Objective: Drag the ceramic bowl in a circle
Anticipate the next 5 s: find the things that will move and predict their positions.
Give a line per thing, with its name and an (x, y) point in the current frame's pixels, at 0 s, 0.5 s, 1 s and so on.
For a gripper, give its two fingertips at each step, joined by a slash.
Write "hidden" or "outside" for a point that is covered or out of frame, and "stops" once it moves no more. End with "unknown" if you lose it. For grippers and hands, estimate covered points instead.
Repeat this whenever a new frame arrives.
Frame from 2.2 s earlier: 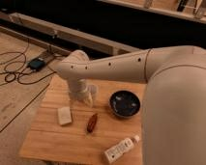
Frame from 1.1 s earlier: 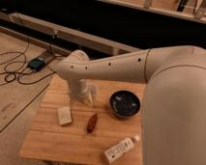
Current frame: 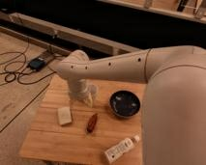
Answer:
robot's right gripper: (73, 108)/(93, 106) (73, 108)/(93, 106) (73, 108)/(93, 106) (73, 108)/(93, 106) (74, 108)/(94, 105) (85, 101)/(103, 96) (98, 98)/(115, 94) (103, 103)/(119, 100) (104, 107)/(119, 104) (106, 108)/(119, 106) (112, 109)/(114, 108)

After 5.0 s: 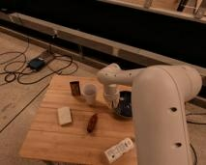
dark blue ceramic bowl: (127, 105) (132, 108) (137, 111) (133, 108) (124, 102) (116, 105) (124, 115) (137, 113) (138, 104) (127, 104) (117, 105)
robot's right gripper: (112, 109)/(114, 108) (109, 112)/(111, 112) (119, 112)/(121, 112) (123, 103)/(125, 102) (113, 97)/(114, 97) (100, 104)/(101, 104) (107, 115)/(109, 115) (124, 112)/(125, 112) (124, 98)/(125, 98) (110, 96)/(111, 96) (103, 104)/(104, 104)

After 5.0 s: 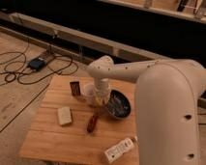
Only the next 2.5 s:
dark blue ceramic bowl: (117, 105) (128, 112) (135, 109) (131, 102) (129, 101) (128, 101)
robot's right gripper: (103, 104)/(104, 104) (112, 113)/(114, 113) (124, 106)/(125, 106) (118, 99)/(119, 99) (112, 101)/(116, 101) (108, 101)/(122, 100)

